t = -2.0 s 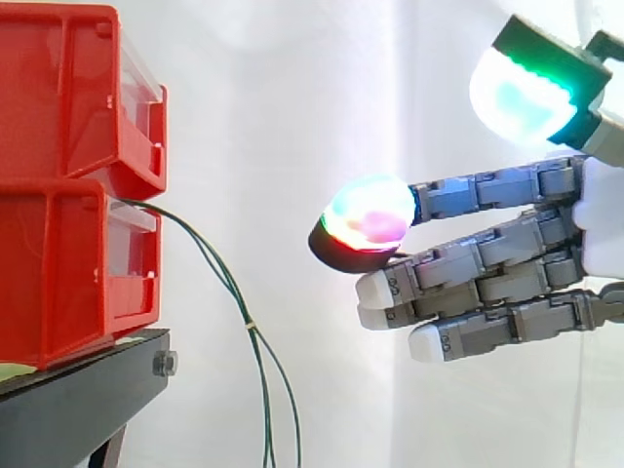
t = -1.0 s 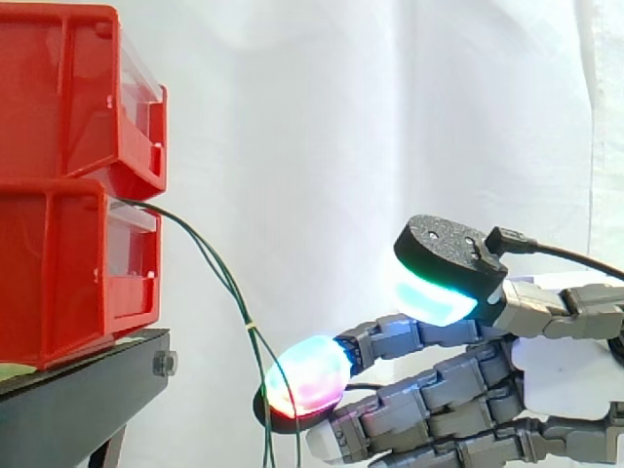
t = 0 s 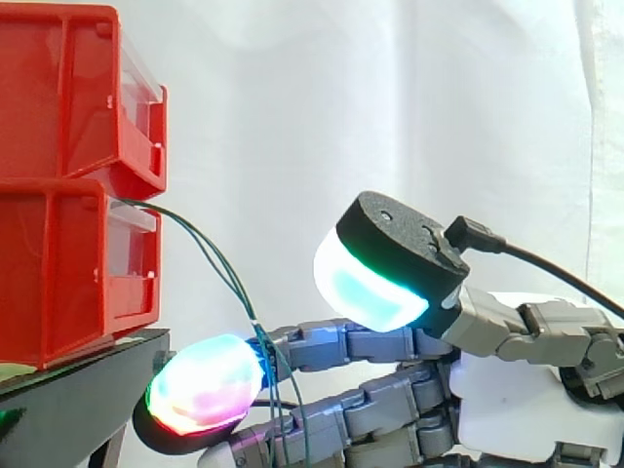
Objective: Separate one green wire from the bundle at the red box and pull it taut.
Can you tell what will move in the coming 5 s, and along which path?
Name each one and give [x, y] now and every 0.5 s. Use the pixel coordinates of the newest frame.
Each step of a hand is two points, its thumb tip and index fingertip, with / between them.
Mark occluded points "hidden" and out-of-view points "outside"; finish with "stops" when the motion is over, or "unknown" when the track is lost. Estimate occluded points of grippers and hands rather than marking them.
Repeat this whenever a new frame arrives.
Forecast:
green wire: [248, 311] [251, 307] [252, 307] [254, 307] [258, 308] [261, 306] [267, 301] [266, 305] [263, 306] [259, 306] [257, 305]
green wire bundle: [251, 311] [254, 308] [256, 308] [259, 308] [262, 308] [265, 306] [269, 301] [267, 305] [264, 306] stops
five-fingered robot hand: [331, 291]/[170, 379] [317, 260]/[168, 355] [311, 262]/[176, 349] [308, 281]/[192, 360] [309, 313]/[213, 386] [310, 318]/[221, 387] [302, 300]/[231, 359] [306, 315]/[237, 373] [305, 308]/[232, 375] [294, 292]/[218, 365] [279, 282]/[205, 348]

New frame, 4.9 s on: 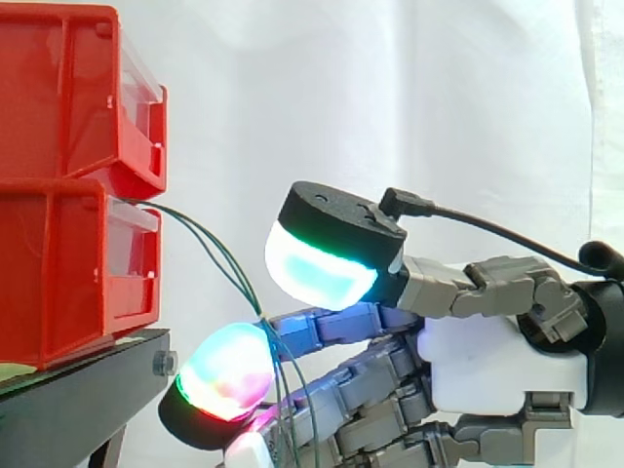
green wire bundle: [256, 308] [269, 300] [265, 301] [267, 301] [249, 310] [248, 310] [249, 309] [247, 310] [246, 311] [248, 311] [253, 308]
five-fingered robot hand: [281, 278]/[203, 353] [272, 299]/[214, 327] [271, 295]/[217, 322] [272, 263]/[225, 324] [268, 290]/[192, 369] [255, 285]/[177, 365] [248, 266]/[175, 340] [254, 289]/[187, 359] [258, 302]/[198, 365] [254, 317]/[206, 358] [258, 288]/[209, 342]

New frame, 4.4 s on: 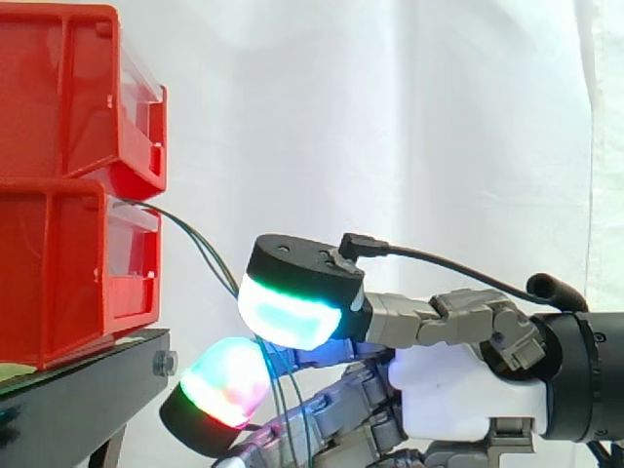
green wire: [248, 309] [252, 307] [254, 306] [256, 304] [266, 297] [268, 299] [264, 306] [270, 294] [270, 293] [278, 292] [283, 293]
green wire bundle: [247, 311] [252, 309] [255, 307] [257, 304] [268, 298] [270, 299] [266, 305] [251, 306] [246, 308] stops
five-fingered robot hand: [253, 323]/[206, 361] [257, 294]/[208, 345] [259, 287]/[212, 336] [258, 292]/[217, 330] [253, 243]/[214, 298] [261, 244]/[224, 309] [278, 279]/[242, 348] [280, 260]/[240, 312] [277, 279]/[247, 303] [268, 269]/[242, 290] [261, 262]/[237, 284]

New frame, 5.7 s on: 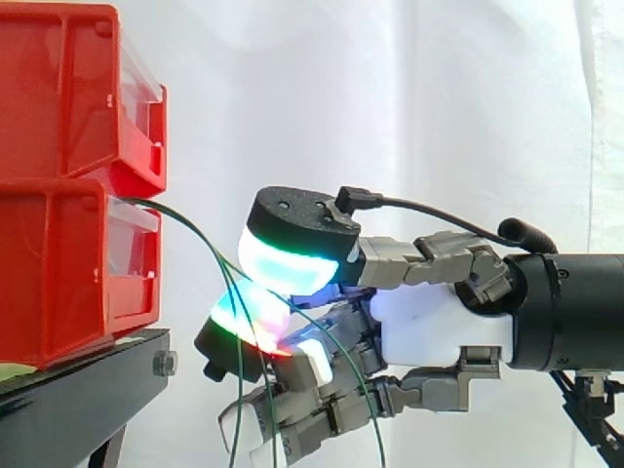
green wire: [284, 300] [277, 308] [274, 306] [277, 306] [281, 302] [286, 303] [288, 304] [325, 297] [335, 280] [341, 271] [344, 264]
five-fingered robot hand: [256, 277]/[237, 291] [260, 285]/[241, 308] [262, 287]/[242, 312] [264, 295]/[245, 313] [267, 280]/[253, 314] [274, 287]/[265, 315] [271, 293]/[260, 313] [303, 290]/[300, 303] [325, 267]/[310, 284] [333, 251]/[317, 274] [328, 239]/[319, 268]

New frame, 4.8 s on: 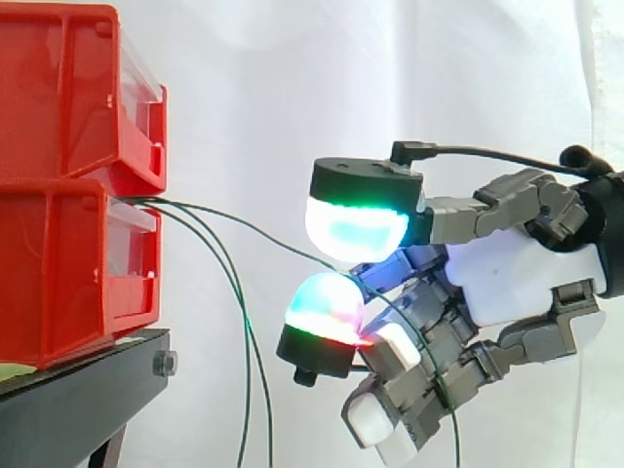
green wire: [341, 272] [348, 252] [354, 253] [357, 251] [362, 245] [369, 262] [339, 324] [317, 331] stops
five-fingered robot hand: [326, 248]/[319, 278] [332, 226]/[319, 253] [321, 206]/[318, 252] [331, 236]/[322, 247] [324, 215]/[325, 243] [331, 248]/[334, 261] [353, 328]/[354, 338] [355, 350]/[349, 363] [351, 340]/[344, 353] stops

